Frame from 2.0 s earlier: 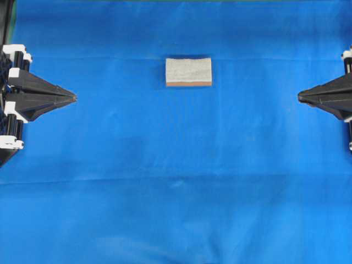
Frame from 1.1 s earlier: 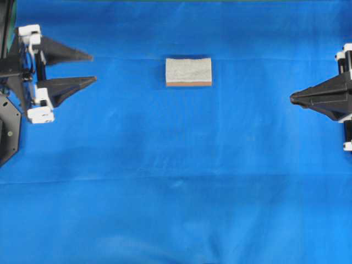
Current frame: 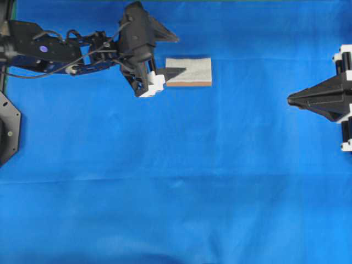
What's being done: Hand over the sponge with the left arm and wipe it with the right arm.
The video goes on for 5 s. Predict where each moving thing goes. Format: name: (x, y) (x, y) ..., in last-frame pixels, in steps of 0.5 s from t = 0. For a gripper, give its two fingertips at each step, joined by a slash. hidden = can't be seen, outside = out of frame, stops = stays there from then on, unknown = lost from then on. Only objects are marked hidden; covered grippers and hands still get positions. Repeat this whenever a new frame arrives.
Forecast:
grey and orange sponge: (189, 72) (189, 72) (189, 72) (189, 72) (187, 74) (182, 76) (180, 107) (179, 109) stops
robot's left gripper: (179, 34)/(188, 73) (177, 37)/(186, 74) (175, 54)/(182, 87) (175, 57)/(183, 89) (176, 65)/(180, 82) (174, 60)/(177, 80) (171, 97)/(172, 118) stops
robot's right gripper: (293, 106)/(292, 94) (292, 106)/(291, 94) (290, 107)/(289, 96) (289, 107)/(288, 96) (288, 108)/(287, 96) (287, 108)/(286, 97) (284, 109)/(283, 98) (258, 110)/(258, 100) (216, 129)/(215, 87) (190, 127)/(192, 86) (186, 128)/(188, 88)

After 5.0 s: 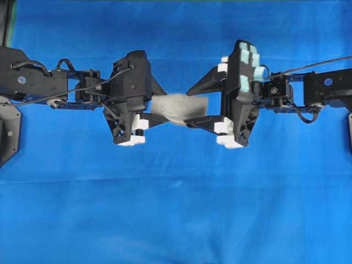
grey and orange sponge: (179, 109) (179, 109) (178, 111) (184, 112) (194, 118) (188, 105) (188, 108) (188, 102) (187, 110) (186, 124) (188, 106)
robot's left gripper: (170, 99)/(171, 120) (170, 99)/(171, 120) (172, 100)/(173, 119) (164, 89)/(165, 129) (133, 84)/(133, 126) stops
robot's right gripper: (186, 128)/(188, 88) (184, 130)/(187, 92) (187, 126)/(188, 100) (193, 125)/(194, 103) (205, 129)/(205, 108) (195, 116)/(197, 97) (193, 120)/(195, 102) (194, 105)/(197, 89) (192, 128)/(194, 113) (192, 135)/(194, 120) (195, 106)/(198, 91)

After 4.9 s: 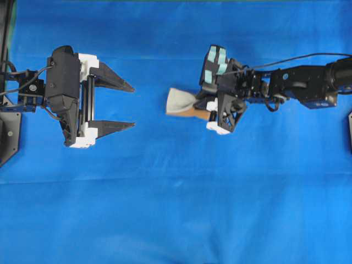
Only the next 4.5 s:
grey and orange sponge: (189, 104) (186, 115) (185, 125) (186, 122) stops
robot's left gripper: (133, 86)/(133, 128) (133, 86)/(133, 128) (133, 89)/(133, 131) (134, 90)/(133, 132) (134, 90)/(133, 132) (134, 90)/(133, 132) (134, 90)/(133, 132) (134, 90)/(132, 132) (118, 88)/(117, 130) (75, 83)/(72, 128)
robot's right gripper: (195, 107)/(198, 93) (193, 125)/(195, 111) (193, 144)/(195, 130) (193, 127)/(196, 114) (192, 132)/(198, 104) (190, 132)/(197, 100) (190, 126)/(196, 91) (211, 123)/(214, 83) (262, 119)/(263, 77) (297, 121)/(296, 79)

